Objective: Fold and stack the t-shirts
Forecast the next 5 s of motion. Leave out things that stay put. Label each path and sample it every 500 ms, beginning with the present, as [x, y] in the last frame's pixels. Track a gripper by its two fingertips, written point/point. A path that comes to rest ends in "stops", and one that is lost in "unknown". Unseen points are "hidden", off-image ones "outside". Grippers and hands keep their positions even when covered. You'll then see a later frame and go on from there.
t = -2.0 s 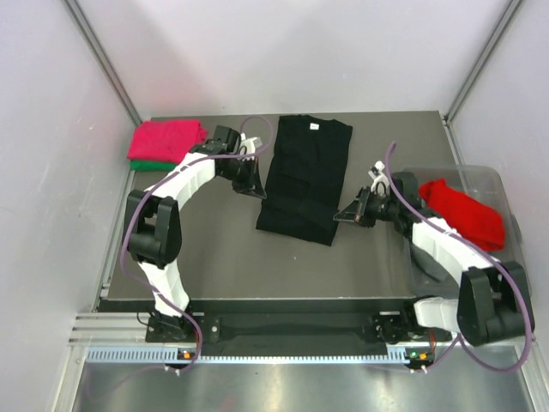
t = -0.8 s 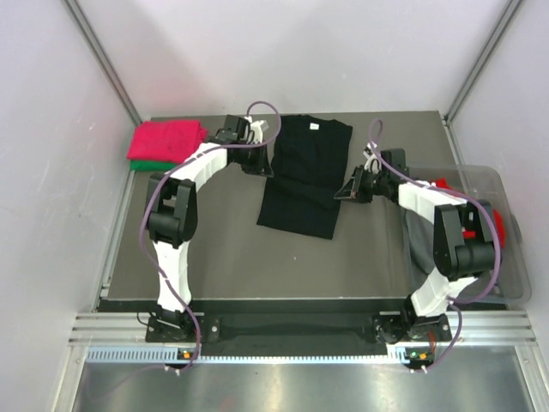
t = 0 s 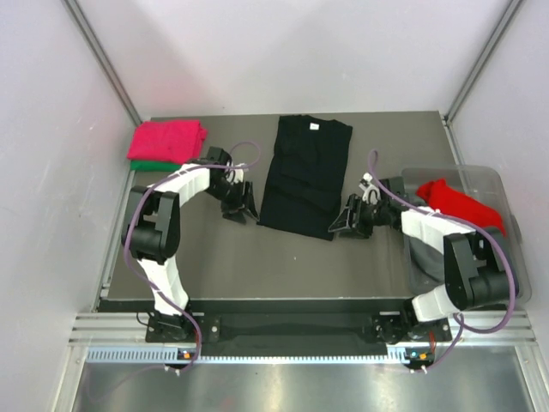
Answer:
black t-shirt: [305, 176] [305, 176] [305, 176] [307, 176] [302, 172] [301, 169] [302, 170] [301, 167] [301, 160] stops
robot's left gripper: [247, 222]/[258, 219] [253, 228]/[263, 224] [260, 226]/[268, 222] [266, 227]/[266, 227] [264, 216]/[264, 216] [261, 209]/[261, 209] [267, 185]/[267, 185] [267, 157]/[267, 157] [268, 141]/[268, 141] [258, 131]/[270, 127] [239, 153]/[249, 141]
robot's right gripper: [330, 229]/[339, 234] [324, 235]/[334, 240] [317, 235]/[326, 240] [336, 234]/[336, 234] [340, 204]/[340, 204] [346, 196]/[346, 196] [347, 188]/[347, 188] [339, 152]/[339, 152] [333, 134]/[333, 134] [327, 124]/[336, 124] [324, 151]/[331, 152]

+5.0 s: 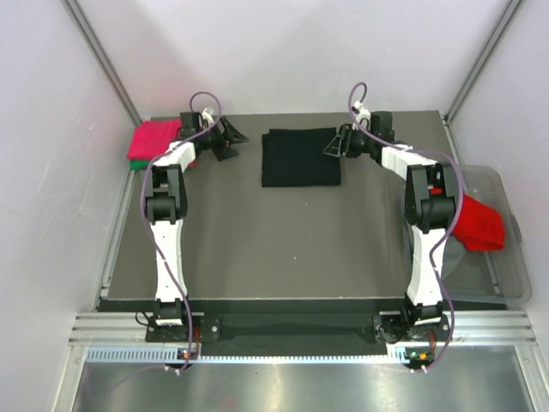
black t-shirt: [301, 158] [301, 158] [301, 159] [281, 161] [235, 164] [211, 152] [190, 146] [178, 141] [168, 140] stops
robot's left gripper: [240, 153]/[250, 140] [267, 159]/[274, 151] [276, 159]/[276, 159] [256, 156]/[256, 156] [209, 155]/[209, 155] [184, 131]/[184, 131] [170, 123]/[170, 123] [161, 113]/[161, 113] [144, 113]/[144, 113] [125, 111]/[145, 121] [160, 123]/[186, 133]
robot's right gripper: [324, 152]/[331, 152] [321, 159]/[329, 159] [323, 160]/[330, 160] [351, 156]/[360, 150] [356, 191]/[365, 185] [360, 191]/[369, 185] [369, 189]/[378, 184] [372, 189]/[381, 184] [374, 190]/[383, 185] [375, 189]/[385, 185] [371, 185]/[394, 176]

